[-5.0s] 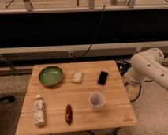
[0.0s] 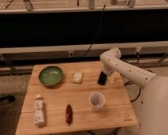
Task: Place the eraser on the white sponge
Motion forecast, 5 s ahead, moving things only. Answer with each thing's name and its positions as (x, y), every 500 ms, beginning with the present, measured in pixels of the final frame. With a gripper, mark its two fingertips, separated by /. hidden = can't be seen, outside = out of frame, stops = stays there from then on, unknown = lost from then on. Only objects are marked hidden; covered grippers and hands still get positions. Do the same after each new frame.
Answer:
black rectangular eraser: (103, 78) (103, 78) (102, 77) (102, 77) (102, 77) (101, 76) (101, 76) (101, 76) stops
robot's right gripper: (110, 84)/(101, 72) (109, 84)/(100, 72) (109, 85)/(99, 74) (109, 84)/(99, 74) (109, 83)/(98, 74) (108, 82)/(98, 74) (108, 83)/(97, 74) (106, 82)/(97, 75) (102, 80)/(99, 78) (100, 77)/(99, 77) (98, 75)/(97, 74)

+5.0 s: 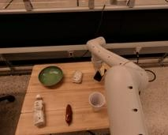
black rectangular eraser: (100, 75) (98, 76) (96, 77) (94, 78) (92, 79) (90, 80) (88, 81) (86, 82) (84, 84) (82, 85) (80, 86)
robot's right gripper: (98, 75)/(97, 74) (94, 76)/(93, 75) (88, 76)/(87, 76) (82, 78)/(81, 77) (80, 78)/(79, 78) (81, 79)/(80, 79) (81, 81)/(80, 81) (80, 82)/(79, 82) (79, 84)/(78, 83) (77, 85)/(76, 85) (78, 87)/(76, 86)

